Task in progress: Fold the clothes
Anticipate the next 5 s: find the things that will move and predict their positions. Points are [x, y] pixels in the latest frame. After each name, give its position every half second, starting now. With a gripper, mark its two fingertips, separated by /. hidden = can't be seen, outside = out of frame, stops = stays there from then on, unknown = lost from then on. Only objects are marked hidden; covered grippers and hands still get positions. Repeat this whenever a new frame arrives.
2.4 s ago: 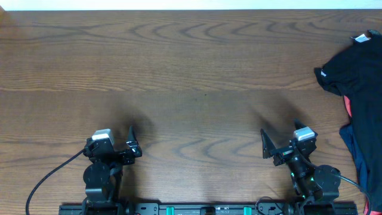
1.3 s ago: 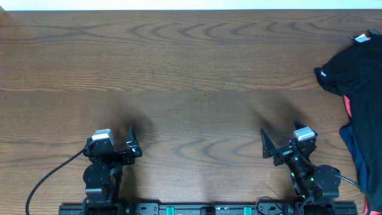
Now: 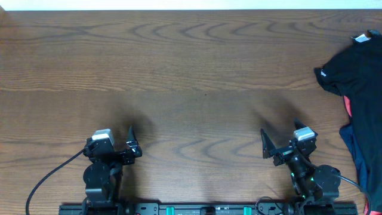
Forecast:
robot's right gripper: [262, 129]/[293, 119] [262, 129]/[293, 119] [262, 129]/[293, 119] [262, 129]/[293, 119] [262, 129]/[293, 119] [263, 128]/[293, 119] [265, 128]/[294, 122] [280, 105]/[313, 108] [280, 109]/[313, 116] [308, 108]/[342, 123] [344, 102]/[368, 123]

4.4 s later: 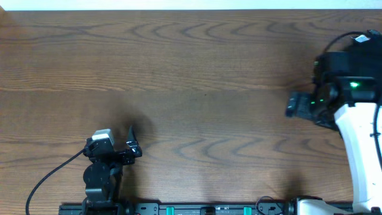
robot's right gripper: [295, 110]/[329, 121] [344, 101]/[369, 122] [350, 98]/[370, 113] [341, 94]/[364, 102] [350, 103]/[368, 112] [347, 106]/[365, 116] [345, 110]/[359, 118] [351, 115]/[351, 115] [361, 104]/[361, 104] outside [378, 64]/[378, 64]

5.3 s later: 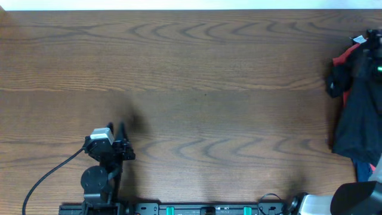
black shirt: [361, 105] [300, 96] [218, 102] [215, 106] [208, 109] [206, 109] [206, 109] stops
robot's left gripper: [113, 123]/[121, 122] [101, 118]/[107, 117] [104, 117]/[110, 117] [115, 114]/[121, 113] [118, 115]/[129, 113] [137, 124]/[146, 123] [156, 159]/[163, 155] [146, 145]/[155, 137] [133, 143]/[141, 134] [131, 131]/[139, 121] [148, 121]/[148, 120]
robot's right gripper: [356, 61]/[356, 61] [265, 47]/[265, 47] [220, 63]/[220, 63] [176, 87]/[176, 87] [162, 92]/[185, 67] [246, 37]/[280, 27] [260, 41]/[294, 35] [256, 42]/[289, 36] [255, 44]/[287, 38] [251, 48]/[283, 41] [263, 47]/[270, 45]

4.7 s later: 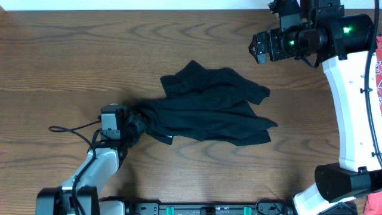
black shirt: [205, 107] [203, 106] [189, 106] [186, 106] [186, 106] [186, 106] [184, 94] [194, 72] [214, 55] [221, 62] [227, 81]
robot's left gripper: [139, 127]/[147, 117] [141, 117]/[141, 117] [102, 102]/[102, 101] [99, 102]/[99, 102] [99, 103]/[99, 103] [99, 104]/[99, 104] [101, 95]/[101, 95] [98, 72]/[99, 72] [79, 36]/[79, 36] [99, 48]/[100, 47] [119, 53]/[120, 53]
robot's right gripper: [250, 48]/[282, 41] [266, 48]/[266, 48] [257, 88]/[257, 88] [223, 133]/[242, 130] [240, 127]/[259, 130] [243, 129]/[249, 130] [245, 106]/[245, 106] [298, 13]/[298, 13] outside outside [359, 25]/[359, 25]

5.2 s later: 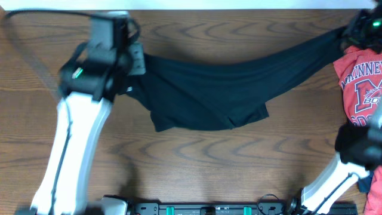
black shirt: [222, 87] [213, 90] [211, 90] [210, 90] [209, 90] [209, 90] [209, 90] [207, 83] [204, 75] [206, 66] [216, 55]
robot's left gripper: [129, 51]/[130, 51] [143, 51]/[144, 51] [140, 45]/[141, 45] [135, 48]/[136, 48] [135, 49]/[136, 49] [136, 49]/[137, 49] [136, 49]/[137, 49] [136, 52]/[137, 52] [134, 47]/[135, 47] [118, 29]/[119, 29] [79, 22]/[80, 22]
robot's right gripper: [339, 39]/[339, 39] [297, 47]/[309, 54] [219, 74]/[228, 73] [213, 117]/[222, 116] [217, 122]/[228, 121] [222, 114]/[234, 113] [211, 118]/[221, 116] [214, 113]/[214, 113] [233, 68]/[233, 68] [319, 3]/[319, 3] [354, 5]/[354, 5]

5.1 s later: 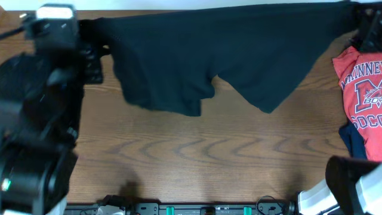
black shirt: [218, 53] [209, 72] [213, 64] [213, 53] [198, 68] [210, 92] [220, 84] [215, 87] [213, 90] stops
robot's left gripper: [65, 25]/[66, 25] [39, 35]/[40, 35] [73, 17]/[75, 17] [85, 8]/[86, 8] [45, 50]/[47, 50] [95, 14]/[96, 14] [149, 30]/[150, 30] [149, 31]/[150, 32] [145, 52]/[146, 52] [142, 59]/[143, 59] [142, 59]/[143, 60]
robot's right gripper: [364, 7]/[364, 7] outside [354, 20]/[354, 20] [343, 17]/[343, 17] [362, 28]/[362, 28] [345, 28]/[345, 28] [310, 39]/[310, 39] [297, 47]/[297, 47] [296, 58]/[296, 58] [289, 76]/[289, 76] [287, 50]/[287, 50]

